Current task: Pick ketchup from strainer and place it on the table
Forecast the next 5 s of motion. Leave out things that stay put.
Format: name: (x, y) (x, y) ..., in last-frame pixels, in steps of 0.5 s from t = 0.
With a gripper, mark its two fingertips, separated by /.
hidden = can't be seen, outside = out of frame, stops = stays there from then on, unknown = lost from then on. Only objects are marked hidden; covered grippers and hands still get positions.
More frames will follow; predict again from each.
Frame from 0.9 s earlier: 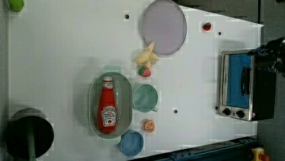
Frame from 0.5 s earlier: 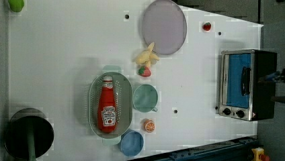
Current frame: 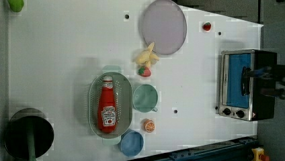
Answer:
red ketchup bottle: (107, 105) (107, 105) (107, 105) (107, 105) (107, 105) (108, 102) (112, 106) (127, 102) (147, 94) (174, 83) (214, 65)
black robot gripper: (246, 74)/(261, 91) (161, 94)/(173, 95) (126, 110)/(138, 111) (104, 117)/(116, 118) (99, 115)/(114, 115) (99, 110)/(115, 111) (103, 112)/(118, 113) (119, 107)/(133, 108) (138, 99)/(153, 100) (166, 86)/(181, 90) (211, 64)/(223, 74)

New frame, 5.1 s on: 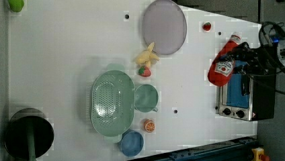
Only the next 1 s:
red ketchup bottle: (224, 61) (222, 70) (204, 77)
black robot gripper: (221, 58)/(233, 70) (216, 68)/(229, 78) (199, 75)/(210, 85)

